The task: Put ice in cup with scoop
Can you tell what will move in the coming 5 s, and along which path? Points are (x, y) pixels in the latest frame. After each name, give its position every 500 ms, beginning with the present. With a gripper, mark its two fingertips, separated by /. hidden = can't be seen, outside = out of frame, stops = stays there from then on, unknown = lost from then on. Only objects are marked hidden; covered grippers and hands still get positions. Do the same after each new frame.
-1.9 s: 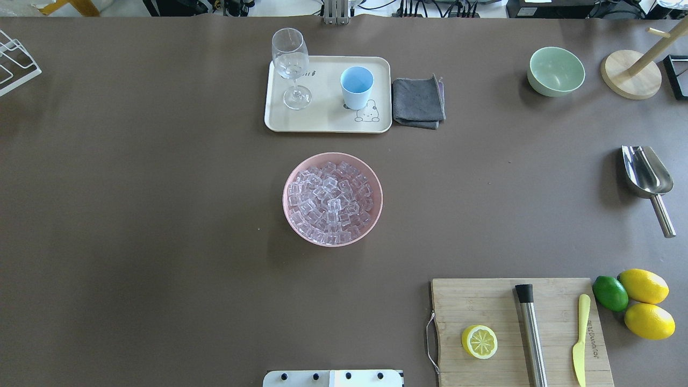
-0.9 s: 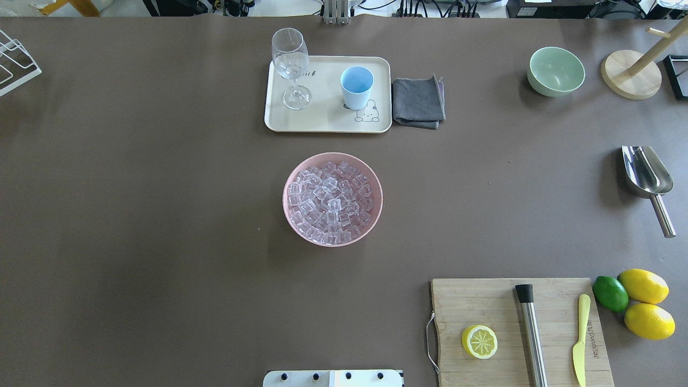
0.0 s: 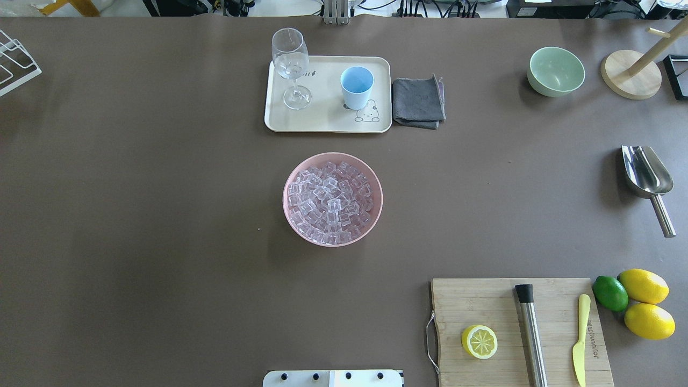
metal scoop: (648, 183) (648, 183) (648, 183) (648, 183) (648, 183) (647, 184) (645, 187) (642, 190) (637, 189) (621, 176) (597, 152)
robot's left gripper: outside outside/(26, 162) (65, 169)/(97, 184) (103, 182)/(131, 203) (149, 183)/(168, 210) (200, 191)/(209, 227) (231, 203)/(233, 242) (251, 203)/(254, 242) (268, 197)/(272, 235) (278, 197)/(278, 236) (287, 191)/(284, 230)
robot's right gripper: outside outside (675, 185)/outside (657, 201)/outside (644, 209)/(682, 215) (648, 220)/(681, 224) (645, 220)/(675, 224) (650, 222)/(660, 223) (646, 234)/(654, 234) (648, 221)/(656, 218) (636, 188)/(643, 181)

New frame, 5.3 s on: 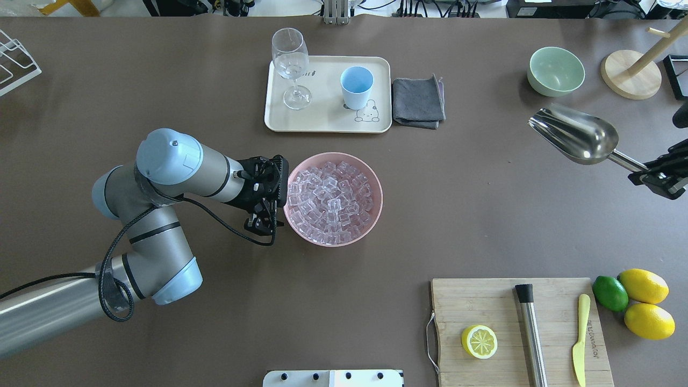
metal scoop: (586, 141) (535, 145) (491, 169) (467, 184) (439, 194) (404, 193) (375, 194) (359, 196) (356, 199) stops
robot's left gripper: (284, 187)/(281, 226) (280, 183)/(278, 222) (274, 177)/(272, 215) (261, 168)/(259, 206) (272, 184)/(269, 222) (277, 190)/(277, 228) (284, 193)/(284, 231) stops
robot's right gripper: (632, 181)/(638, 173) (587, 170)/(592, 161) (552, 184)/(553, 173) (525, 192)/(526, 180) (489, 194)/(490, 181) (449, 184)/(449, 172) (431, 189)/(431, 177) (418, 184)/(418, 173) (411, 181)/(411, 170) (401, 190)/(400, 179) (400, 195)/(399, 184)

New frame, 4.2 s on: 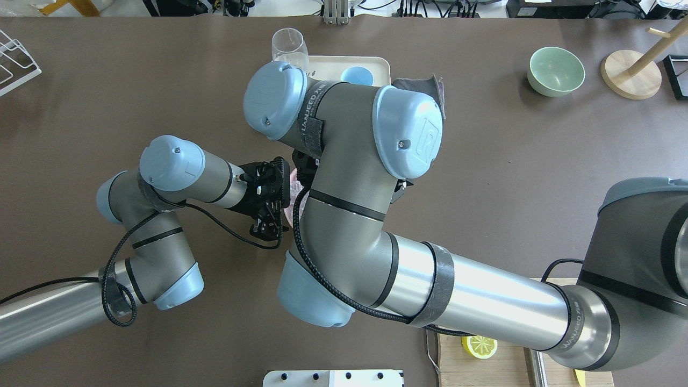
metal scoop: (356, 200) (357, 201) (358, 203) (359, 204) (357, 202) (355, 200) (355, 193) (360, 190) (364, 183) (367, 178) (375, 167)
portion of clear ice cubes: hidden hidden hidden (325, 202) (324, 201) (324, 200) (326, 196) (332, 192) (336, 183) (339, 176) (348, 162)
robot's right gripper: (408, 184)/(407, 174) (398, 192)/(397, 182) (403, 196)/(402, 186) (408, 200)/(407, 189) (406, 200)/(405, 190) (403, 204)/(403, 194) (405, 201)/(405, 191) (413, 200)/(413, 190) (415, 199)/(416, 189) (420, 196)/(421, 187) (423, 192)/(425, 183)

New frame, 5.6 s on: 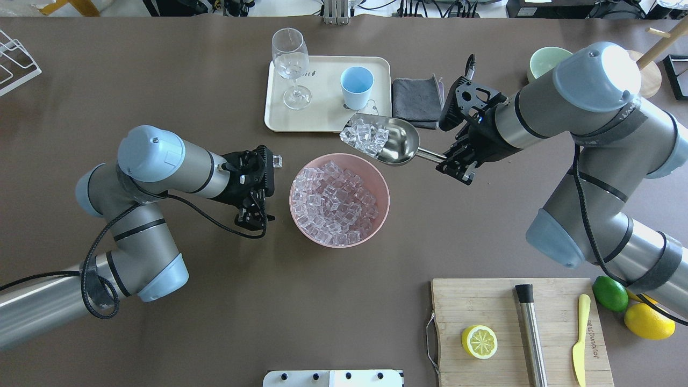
metal scoop: (389, 142) (399, 119) (407, 93) (403, 85) (401, 84) (401, 84) (401, 85) (403, 85) (411, 86) (458, 96) (506, 105)
portion of clear ice cubes: (365, 134) (378, 113) (391, 87) (387, 79) (384, 79) (381, 81) (378, 83) (369, 83) (361, 83) stops
robot's left gripper: (265, 178)/(266, 216) (227, 172)/(230, 212) (173, 168)/(180, 205) (56, 138)/(79, 164) outside outside outside outside outside stops
robot's right gripper: (440, 167)/(443, 159) (445, 141)/(450, 134) (449, 124)/(454, 117) (439, 117)/(444, 110) (434, 112)/(439, 106) (437, 113)/(442, 107) (440, 109)/(445, 102) (444, 107)/(449, 100) (440, 101)/(445, 94) (443, 100)/(448, 93) (510, 117)/(516, 110)

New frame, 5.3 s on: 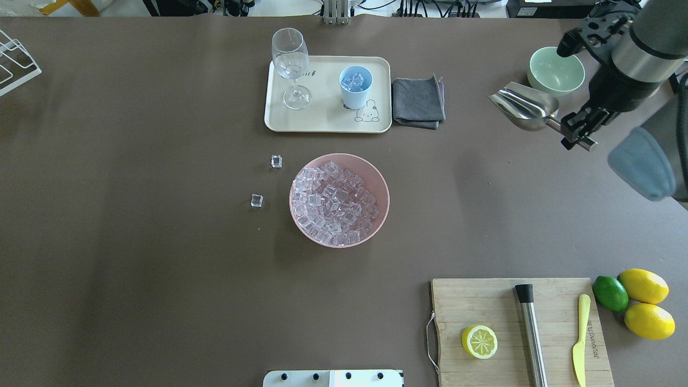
metal scoop: (534, 111) (598, 148) (650, 176) (668, 189) (667, 194) stops
robot's right gripper: (563, 146)/(571, 142) (631, 201)/(640, 200) (666, 221)/(676, 220) (684, 233)/outside (684, 236)/outside (678, 234)/outside outside outside outside outside outside

